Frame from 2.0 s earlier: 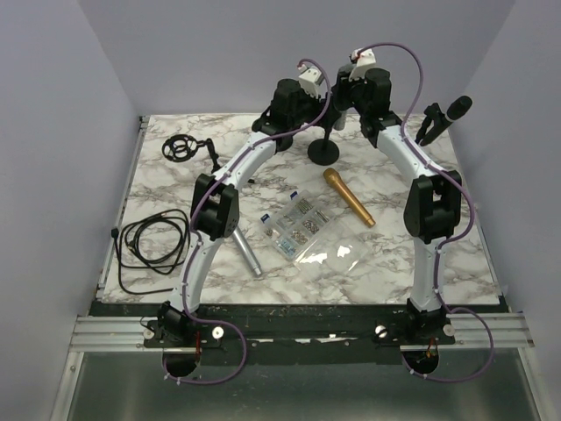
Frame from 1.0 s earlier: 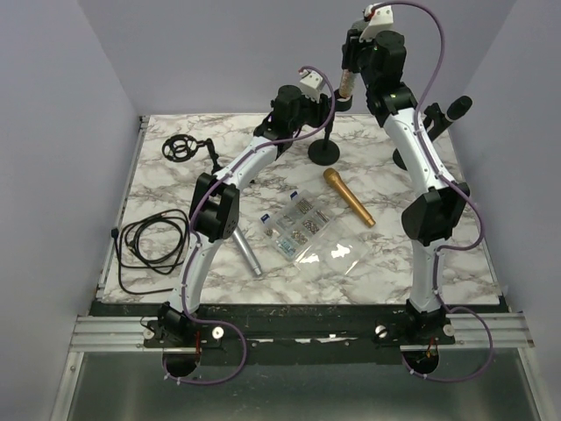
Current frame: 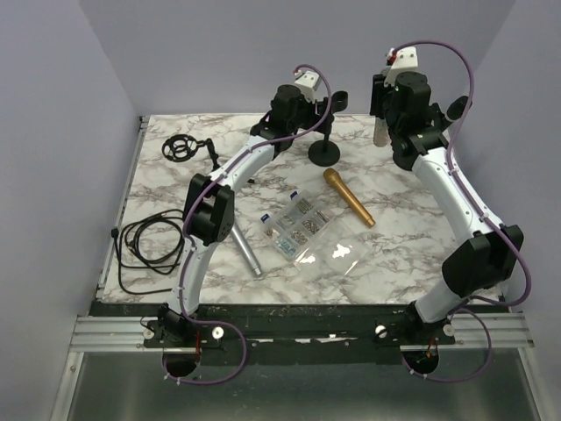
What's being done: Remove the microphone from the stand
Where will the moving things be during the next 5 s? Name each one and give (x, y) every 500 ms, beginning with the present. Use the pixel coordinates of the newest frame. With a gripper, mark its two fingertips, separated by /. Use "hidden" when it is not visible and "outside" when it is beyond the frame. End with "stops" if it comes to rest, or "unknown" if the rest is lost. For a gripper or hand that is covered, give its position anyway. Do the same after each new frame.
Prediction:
glittery microphone: (383, 110) (383, 157) (384, 175) (382, 189) (375, 193) (366, 199) stops
robot's left gripper: (307, 109)/(332, 118) (298, 100)/(326, 108) (282, 120)/(311, 125) (260, 134)/(287, 143) (227, 145)/(256, 167) (230, 156)/(257, 180) (244, 155)/(269, 177) (249, 156)/(273, 176) stops
robot's right gripper: (377, 94)/(393, 93) (376, 139)/(390, 137) (378, 156)/(392, 155) (373, 173)/(386, 170) (366, 175)/(378, 172) (354, 190)/(365, 187) (350, 189)/(365, 186) (351, 172)/(370, 170) (405, 110)/(436, 125) (432, 108)/(459, 129) (442, 107)/(465, 128)

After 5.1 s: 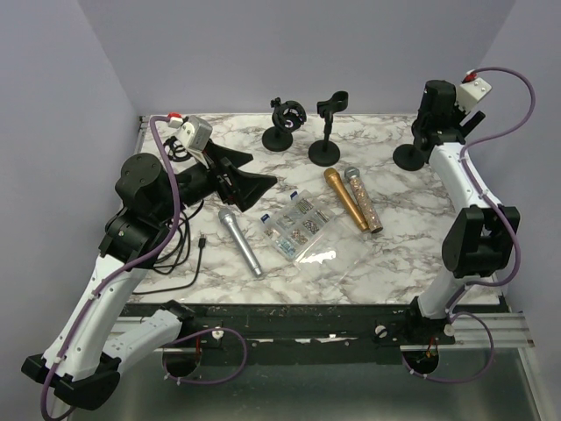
black microphone: hidden hidden hidden hidden hidden hidden hidden hidden hidden (442, 140) (445, 172)
black round-base stand with spring clip: (418, 139) (418, 139) (418, 139) (418, 139) (418, 139) (418, 139) (418, 140) (418, 146) (417, 153) (414, 166) (413, 202)
robot's left gripper: (253, 156)/(276, 177) (255, 156)/(277, 177) (265, 158)/(286, 179) (272, 165)/(294, 186) (272, 166)/(294, 189) (275, 167)/(296, 190) (276, 167)/(297, 190) (280, 168)/(301, 189) (287, 170)/(307, 188) (302, 172)/(322, 188) (354, 185)/(371, 207)
robot's right gripper: (442, 107)/(465, 127) (438, 116)/(454, 128) (443, 126)/(445, 127) (450, 121)/(451, 122) (443, 106)/(468, 126) (452, 109)/(474, 129) (454, 107)/(466, 116) (447, 113)/(457, 119) (433, 121)/(444, 126) (436, 135)/(446, 140) (445, 163)/(455, 170)

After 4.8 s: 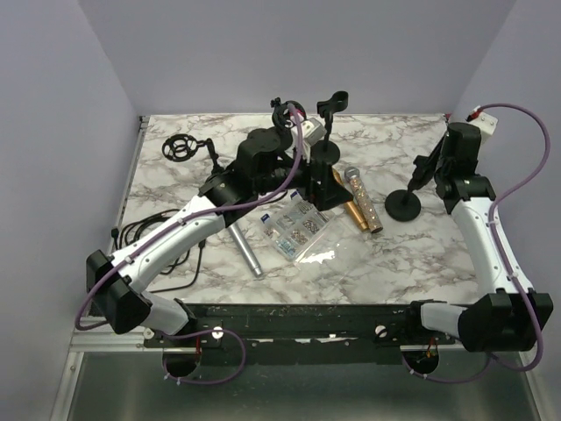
black microphone: (440, 160) (451, 191) (453, 204) (453, 204) (453, 204) (457, 202) (477, 189) (488, 177) (490, 171) (487, 168) (470, 164)
black round-base stand with spring clip: (413, 189) (412, 223) (408, 238) stops
robot's left gripper: (335, 177)/(353, 196) (385, 204)/(401, 229) (409, 212)/(425, 240) (419, 209)/(432, 234) (423, 213)/(432, 229) (424, 218)/(428, 224) (424, 218)/(428, 226) (424, 219)/(428, 227) (421, 221)/(426, 229) (409, 221)/(423, 243) (397, 201)/(414, 225)
robot's right gripper: (440, 153)/(450, 158) (449, 190)/(459, 197) (446, 207)/(456, 214) (446, 207)/(456, 214) (445, 207)/(456, 214) (453, 203)/(462, 211) (476, 185)/(486, 193) (487, 173)/(498, 181) (489, 167)/(500, 176) (486, 166)/(497, 174) (472, 159)/(483, 166)

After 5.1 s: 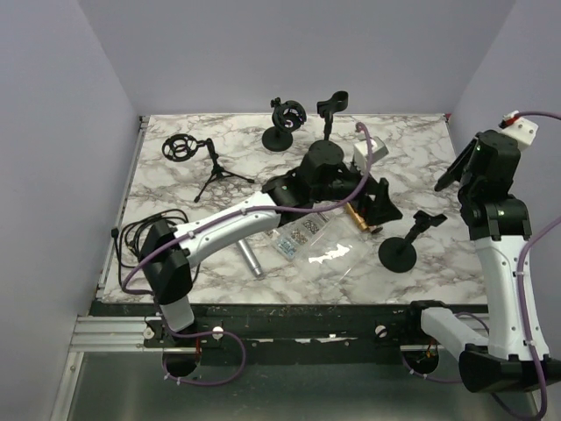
black microphone: (464, 162) (436, 171) (409, 182) (393, 192) (391, 199) (396, 201) (408, 202) (418, 202) (415, 203) (419, 201) (422, 199)
robot's left gripper: (385, 193)/(402, 215) (323, 177)/(342, 197) (280, 173)/(304, 199) (276, 169)/(301, 194) (277, 169)/(303, 194) (277, 169)/(303, 193) (277, 169)/(303, 193) (278, 170)/(303, 194) (278, 170)/(304, 194) (278, 170)/(304, 194) (273, 171)/(299, 195)
robot's right gripper: (465, 157)/(477, 163) (433, 156)/(444, 160) (404, 165)/(414, 167) (393, 174)/(403, 175) (383, 181)/(391, 181) (384, 185)/(384, 185) (390, 176)/(406, 179) (406, 190)/(429, 199) (402, 192)/(423, 202) (404, 182)/(430, 194) (366, 169)/(397, 175)

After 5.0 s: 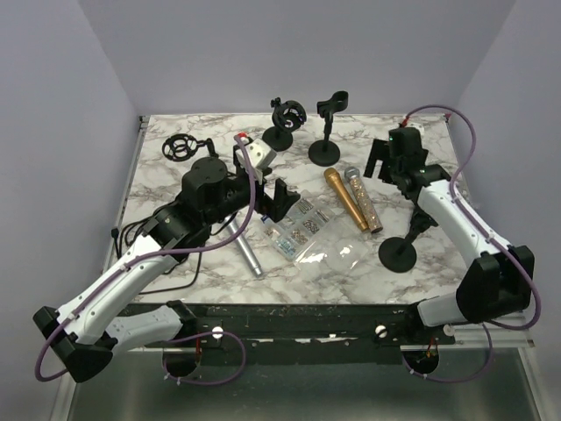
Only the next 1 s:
robot's left gripper: (273, 171)/(300, 195) (231, 186)/(260, 209) (234, 230)/(256, 245)
robot's right gripper: (370, 169)/(401, 176) (337, 194)/(364, 192) (354, 234)/(371, 225)

